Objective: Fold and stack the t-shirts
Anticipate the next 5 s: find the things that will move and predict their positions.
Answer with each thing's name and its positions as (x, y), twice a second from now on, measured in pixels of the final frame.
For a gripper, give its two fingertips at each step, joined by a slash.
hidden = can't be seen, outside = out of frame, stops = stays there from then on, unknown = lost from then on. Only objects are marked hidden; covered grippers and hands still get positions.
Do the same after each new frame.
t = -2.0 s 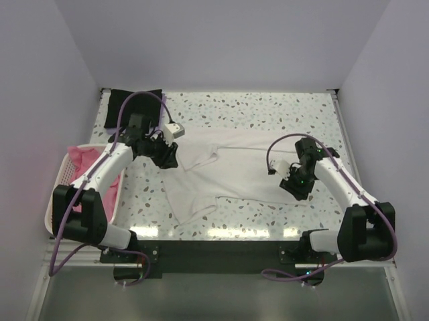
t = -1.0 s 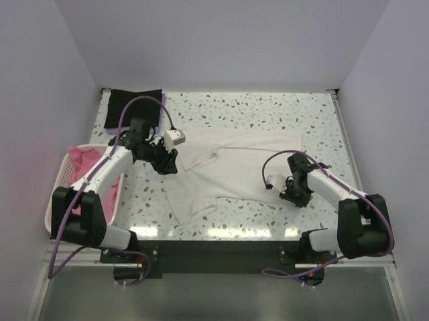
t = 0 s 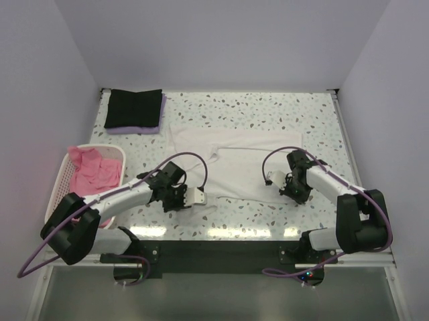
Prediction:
white t-shirt: (232, 168) (231, 170) (233, 164) (233, 161) stops
robot's left gripper: (178, 206)/(178, 210) (173, 208)/(173, 208) (175, 178)/(175, 178) (178, 158)/(178, 158) (179, 153)/(179, 153) (176, 152)/(176, 152) (177, 152)/(177, 152) (174, 148)/(176, 152) (169, 153)/(174, 159) (183, 169)/(187, 175) (186, 152)/(191, 159)
robot's right gripper: (299, 202)/(299, 202) (301, 204)/(301, 203) (302, 187)/(302, 187) (300, 176)/(300, 175) (299, 171)/(299, 171) (298, 167)/(298, 167) (298, 163)/(298, 163) (297, 165)/(299, 160) (291, 160)/(293, 158) (290, 175)/(290, 175) (292, 179)/(292, 179)

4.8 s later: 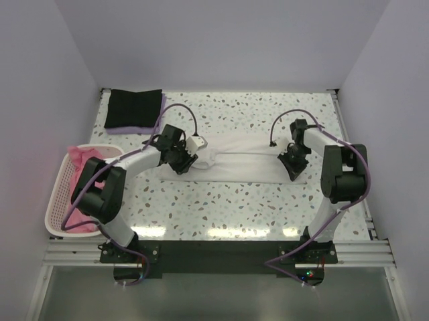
white t-shirt: (233, 158) (233, 158) (233, 158) (233, 158) (233, 158) (234, 156) (234, 157) (231, 167) (231, 167) (227, 166) (222, 165)
robot's left gripper: (183, 164)/(188, 170) (191, 141)/(196, 148) (182, 133)/(189, 139) (181, 151)/(188, 157) (194, 148)/(200, 153) (201, 150)/(208, 155) (207, 136)/(213, 142) (195, 117)/(202, 121) (200, 139)/(200, 140) (204, 141)/(204, 141) (204, 135)/(204, 135)
robot's right gripper: (292, 179)/(292, 179) (292, 179)/(292, 179) (292, 179)/(292, 179) (287, 155)/(288, 155) (275, 151)/(276, 151) (276, 155)/(278, 154) (277, 167)/(279, 166) (252, 191)/(253, 189) (261, 186)/(261, 186) (258, 197)/(258, 196) (237, 191)/(238, 191)

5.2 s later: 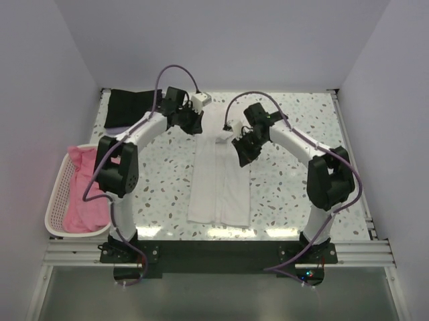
white t-shirt: (221, 165) (221, 165) (219, 152) (219, 148) (219, 148) (219, 148) (219, 148) (218, 151) (217, 157) (216, 157) (216, 148)
robot's left gripper: (202, 132)/(202, 132) (202, 149)/(202, 149) (201, 143)/(201, 143) (195, 125)/(200, 129) (184, 112)/(192, 140) (190, 195)/(185, 209) (192, 195)/(189, 204) (193, 195)/(191, 202) (192, 199)/(191, 201) (193, 214)/(193, 214) (196, 170)/(196, 170)
robot's right gripper: (241, 166)/(241, 166) (245, 157)/(245, 157) (243, 145)/(244, 145) (239, 137)/(246, 133) (245, 126)/(258, 102) (243, 210)/(240, 197) (242, 207)/(240, 199) (244, 209)/(241, 200) (240, 203)/(240, 203) (249, 207)/(249, 207) (244, 167)/(244, 167)

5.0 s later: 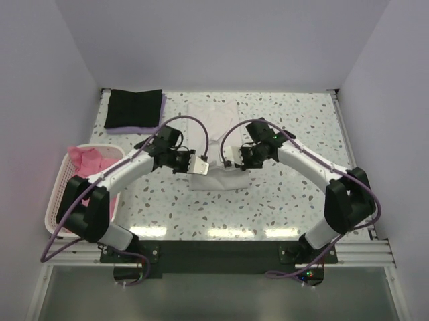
white t-shirt: (216, 147) (215, 141) (214, 140) stops
robot's left gripper: (195, 168)/(195, 168) (195, 147)/(195, 147) (192, 146)/(192, 146) (184, 127)/(185, 135) (189, 138)/(195, 144) (190, 146)/(195, 148) (190, 144)/(195, 147) (196, 170)/(200, 170) (192, 172)/(195, 174) (188, 172)/(190, 182) (190, 173)/(190, 181)
robot's right gripper: (244, 166)/(244, 166) (241, 144)/(241, 144) (238, 145)/(238, 145) (237, 142)/(237, 134) (230, 144)/(235, 137) (228, 162)/(232, 160) (227, 161)/(230, 159) (223, 174)/(226, 173) (232, 174)/(235, 173) (240, 176)/(242, 165) (239, 180)/(239, 171)

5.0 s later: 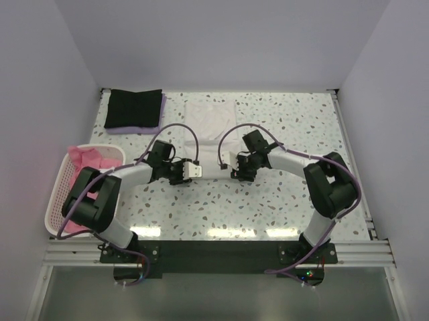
white t-shirt: (211, 140) (211, 140) (213, 127) (223, 176) (226, 181) (223, 181) (219, 196) stops
robot's left gripper: (190, 173)/(190, 181) (190, 171)/(190, 171) (193, 143)/(193, 143) (190, 193)/(190, 193) (199, 166)/(199, 166) (199, 166)/(199, 166) (193, 182)/(194, 187) (214, 175)/(213, 184) (218, 184)/(217, 192) (217, 189)/(216, 192) (222, 184)/(222, 184)
robot's right gripper: (239, 180)/(239, 171) (239, 173)/(239, 172) (244, 143)/(244, 143) (259, 192)/(259, 191) (260, 175)/(260, 175) (254, 174)/(254, 174) (252, 193)/(253, 187) (235, 168)/(237, 167) (221, 179)/(223, 177) stops

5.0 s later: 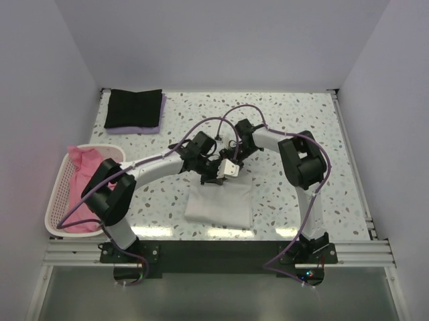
white t-shirt: (219, 199) (220, 195) (219, 196) (219, 195) (220, 193) (220, 191) (220, 191) (220, 191) (220, 191) (220, 187) (219, 177)
robot's left gripper: (222, 183)/(222, 183) (221, 173)/(221, 173) (220, 176)/(220, 176) (221, 173)/(221, 173) (222, 167)/(222, 168) (219, 157)/(218, 171) (193, 151)/(197, 163) (193, 157)/(197, 167) (196, 164)/(198, 167) (193, 161)/(193, 161) (193, 154)/(193, 154)
robot's right gripper: (221, 180)/(222, 180) (221, 181)/(222, 180) (221, 174)/(223, 173) (224, 182)/(224, 181) (225, 183)/(225, 182) (225, 170)/(228, 166) (243, 156)/(250, 146) (243, 175)/(248, 168) (245, 173)/(246, 171) (251, 167)/(251, 167) (248, 159)/(248, 159)

